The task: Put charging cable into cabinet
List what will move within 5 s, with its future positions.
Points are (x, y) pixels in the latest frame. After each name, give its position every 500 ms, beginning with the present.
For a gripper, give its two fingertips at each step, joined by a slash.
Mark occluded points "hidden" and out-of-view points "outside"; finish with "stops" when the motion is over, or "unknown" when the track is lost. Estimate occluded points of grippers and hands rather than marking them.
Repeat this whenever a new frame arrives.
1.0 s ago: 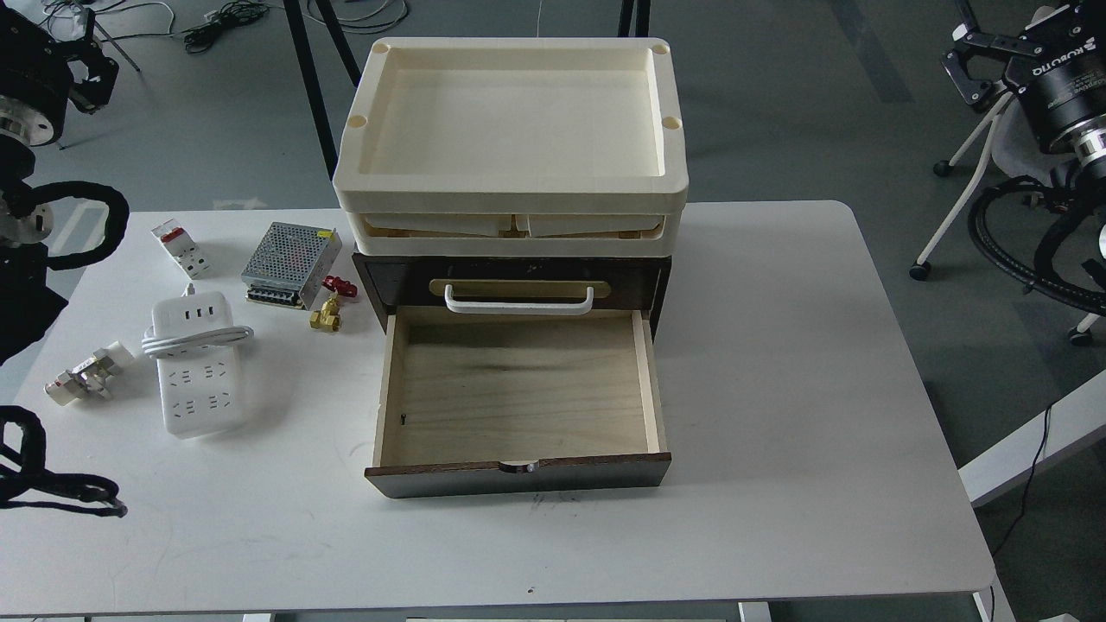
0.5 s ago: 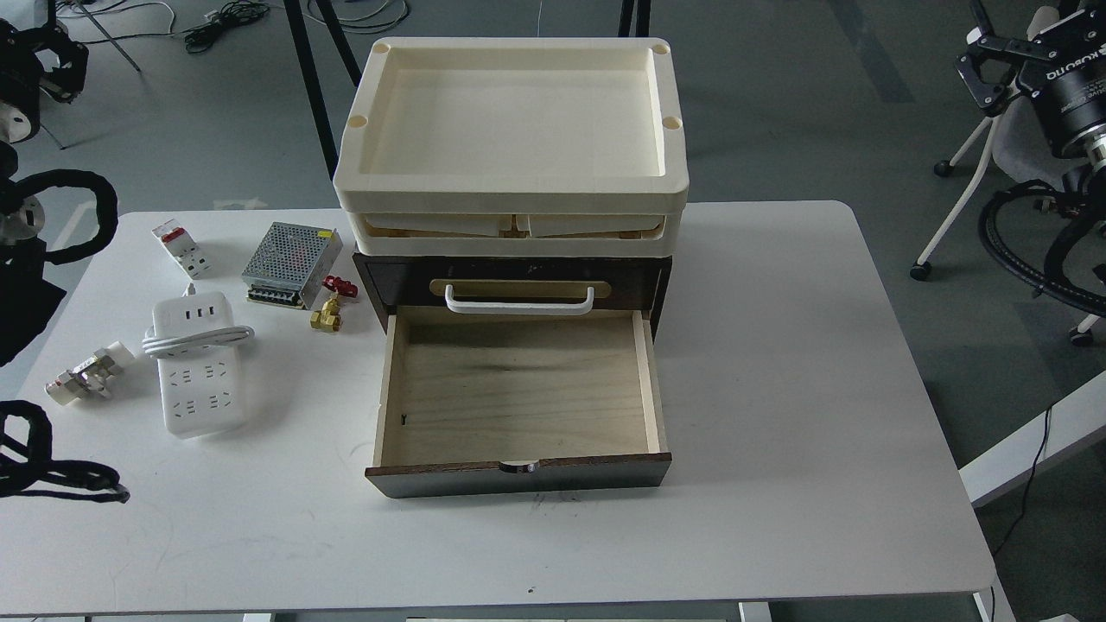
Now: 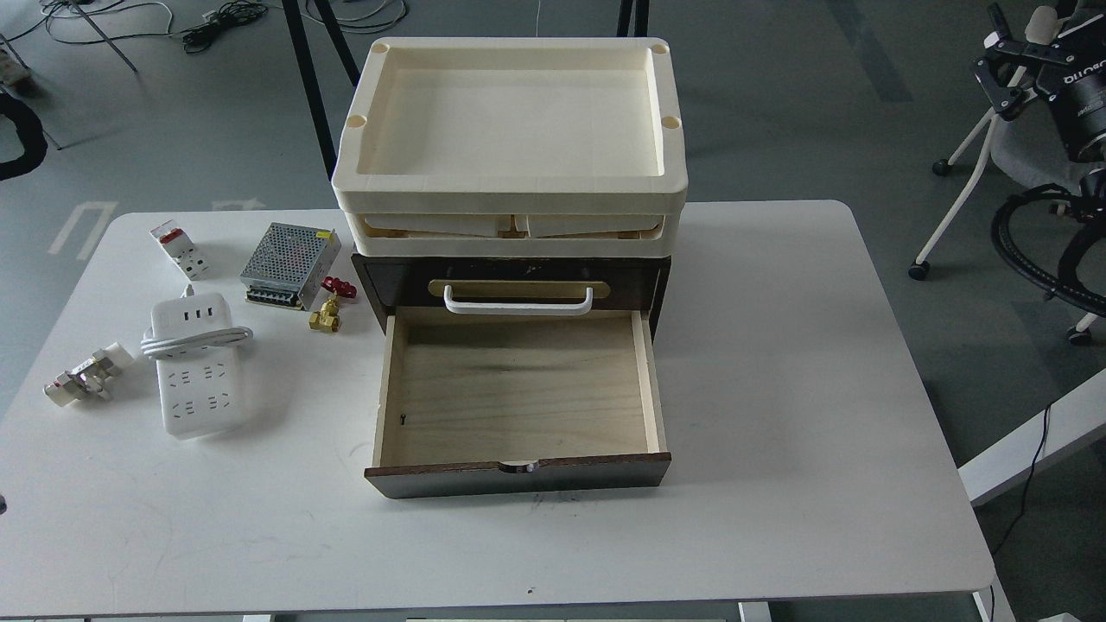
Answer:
robot's left gripper: outside outside outside (155, 304)/(93, 243) (233, 344)/(188, 295) (204, 358)/(158, 315) (215, 340)/(178, 306) (211, 343)/(177, 310) (206, 346)/(173, 315) (186, 346)/(180, 341) (189, 322)/(189, 322)
robot's right gripper: outside/(1003, 5) outside/(1000, 30) outside/(1014, 46) outside/(1031, 76) outside/(1026, 97) outside/(1025, 105) outside/(1029, 111) outside/(1034, 117) stops

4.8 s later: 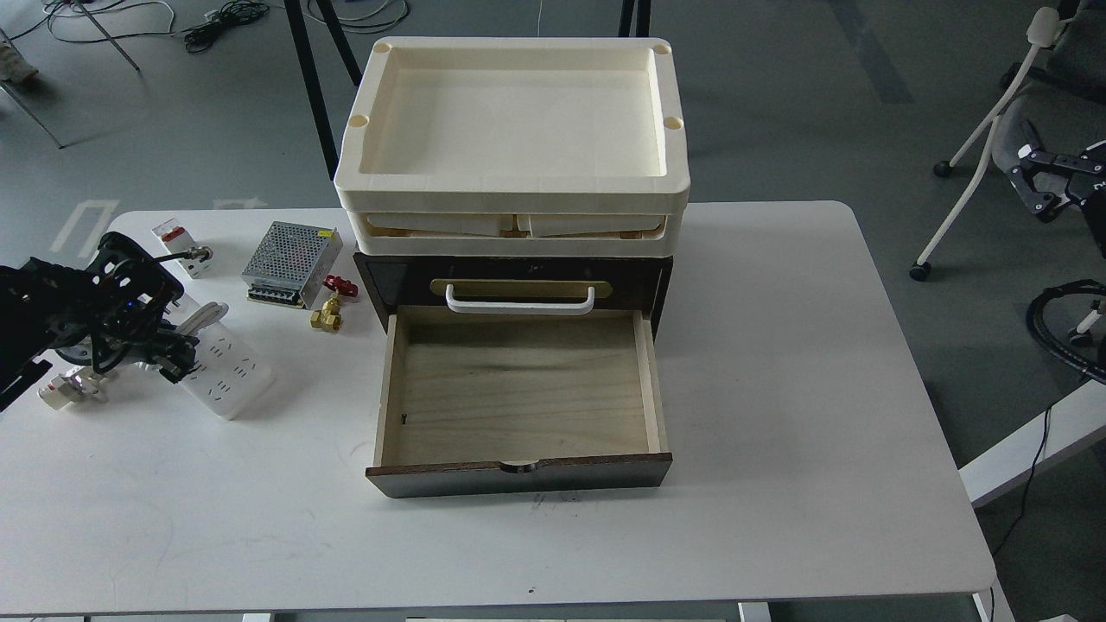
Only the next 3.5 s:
white power strip with coiled cable: (206, 354) (149, 325) (124, 318) (288, 351) (448, 369) (519, 366) (507, 375) (513, 398)
robot's left gripper: (185, 335)/(185, 335) (160, 286)/(160, 286) (63, 294)/(63, 294) (260, 306)/(260, 306) (459, 380)/(459, 380) (482, 356)/(482, 356) (472, 369)/(472, 369) (477, 378)/(463, 383)
robot's right gripper: outside/(1036, 122) outside/(1036, 125) outside/(1048, 120) outside/(1058, 126) outside/(1068, 145) outside/(1066, 150) outside/(1066, 158) outside/(1069, 161)

